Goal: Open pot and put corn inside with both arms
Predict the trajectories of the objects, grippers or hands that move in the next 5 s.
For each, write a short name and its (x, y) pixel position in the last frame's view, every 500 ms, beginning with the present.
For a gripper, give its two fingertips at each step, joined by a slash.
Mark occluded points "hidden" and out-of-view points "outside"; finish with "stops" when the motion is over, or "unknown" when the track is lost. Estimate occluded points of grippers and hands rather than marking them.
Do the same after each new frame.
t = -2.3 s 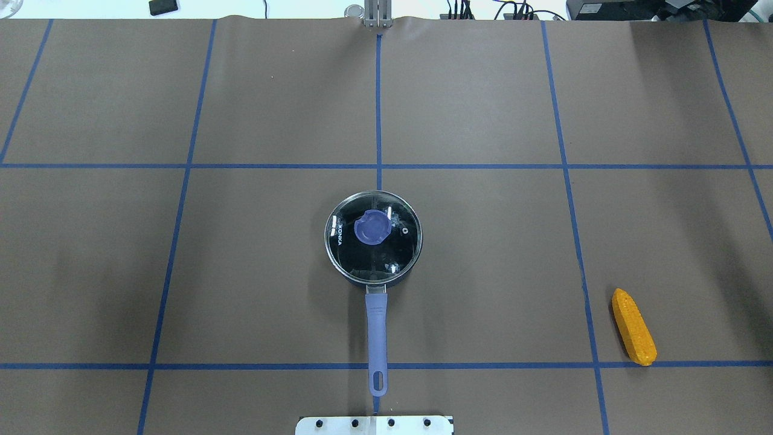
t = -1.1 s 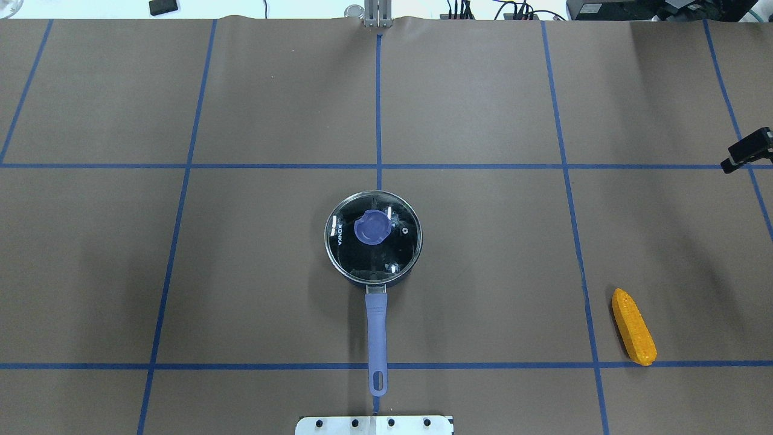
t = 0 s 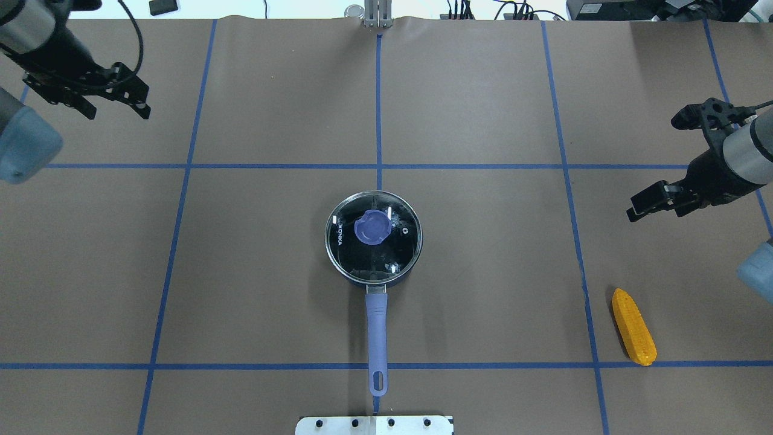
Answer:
yellow corn cob: (634, 326) (634, 326) (634, 326) (634, 326) (634, 326) (634, 326) (634, 326) (634, 326) (632, 324) (615, 310) (604, 298)
robot's left gripper: (96, 115)/(146, 115) (192, 146)/(245, 142) (256, 171)/(310, 167) (305, 200)/(360, 196) (319, 207)/(373, 205) (317, 208)/(370, 206) (316, 208)/(369, 206) (316, 208)/(369, 206) (314, 209)/(367, 207) (319, 212)/(372, 211) (338, 219)/(389, 219)
robot's right gripper: (630, 216)/(674, 211) (622, 237)/(668, 232) (615, 262)/(661, 258) (610, 288)/(655, 282) (606, 320)/(649, 309) (611, 331)/(650, 319) (620, 333)/(651, 324) (620, 335)/(648, 326) (621, 333)/(641, 327) (611, 320)/(630, 314) (589, 301)/(607, 296)

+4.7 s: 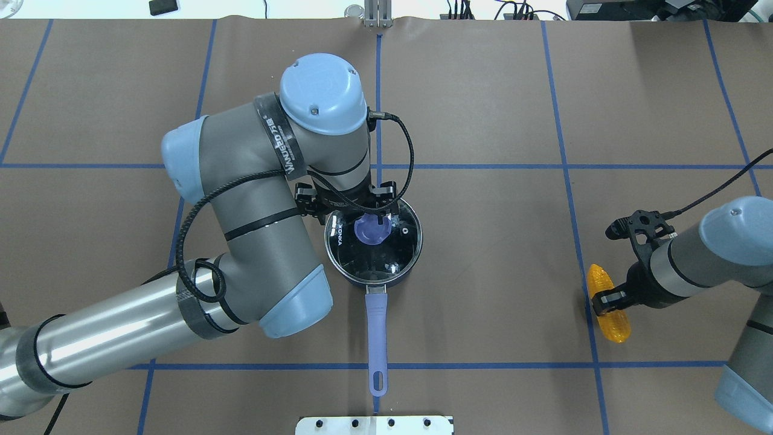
glass lid with blue knob: (373, 236) (373, 236) (373, 236) (373, 236) (373, 236) (373, 233) (364, 217) (343, 193) (297, 176) (262, 168) (234, 167)
yellow corn cob: (608, 303) (602, 296) (600, 292) (600, 292) (600, 292) (599, 292) (567, 279) (512, 260) (442, 240) (384, 221) (360, 248)
robot's left gripper: (326, 217)/(378, 217) (340, 219)/(391, 219) (347, 232)/(398, 231) (349, 234)/(396, 233) (354, 234)/(394, 234) (356, 234)/(391, 233) (352, 217)/(388, 217) (326, 188)/(362, 187) (277, 170)/(313, 172) (239, 161)/(275, 165) (211, 161)/(245, 166)
robot's right gripper: (598, 310)/(616, 305) (588, 300)/(607, 295) (588, 299)/(607, 294) (589, 298)/(607, 294) (589, 298)/(607, 294) (589, 298)/(607, 293) (570, 292)/(588, 288) (500, 267)/(520, 263) (431, 247)/(452, 243) (372, 219)/(393, 215) (352, 220)/(393, 213)

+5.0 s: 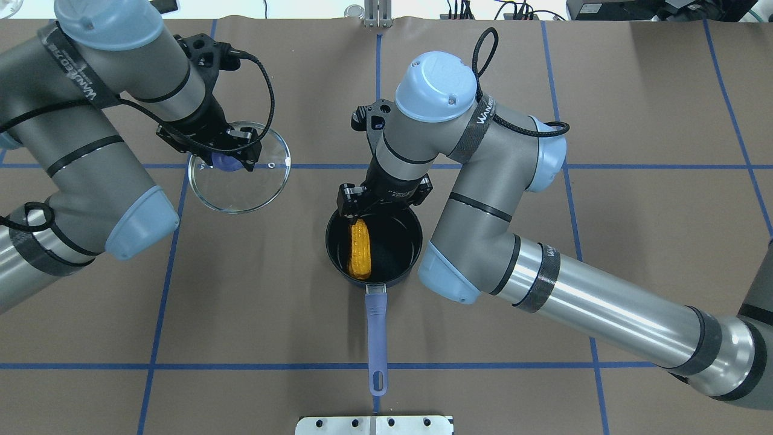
glass lid with blue knob: (239, 167) (173, 175) (124, 191) (119, 198) (126, 204) stops
robot's left gripper: (214, 161)/(248, 166) (151, 167)/(183, 175) (101, 182)/(130, 192) (95, 189)/(123, 198) (97, 195)/(125, 203) (83, 179)/(122, 190) (11, 143)/(55, 152) outside outside outside outside
robot's right gripper: (354, 220)/(392, 214) (359, 205)/(408, 198) (370, 191)/(418, 185) (373, 190)/(421, 184) (373, 187)/(422, 181) (379, 171)/(428, 166) (435, 129)/(483, 127) (514, 108)/(562, 110) (618, 98)/(667, 95) (712, 129)/(764, 120) outside

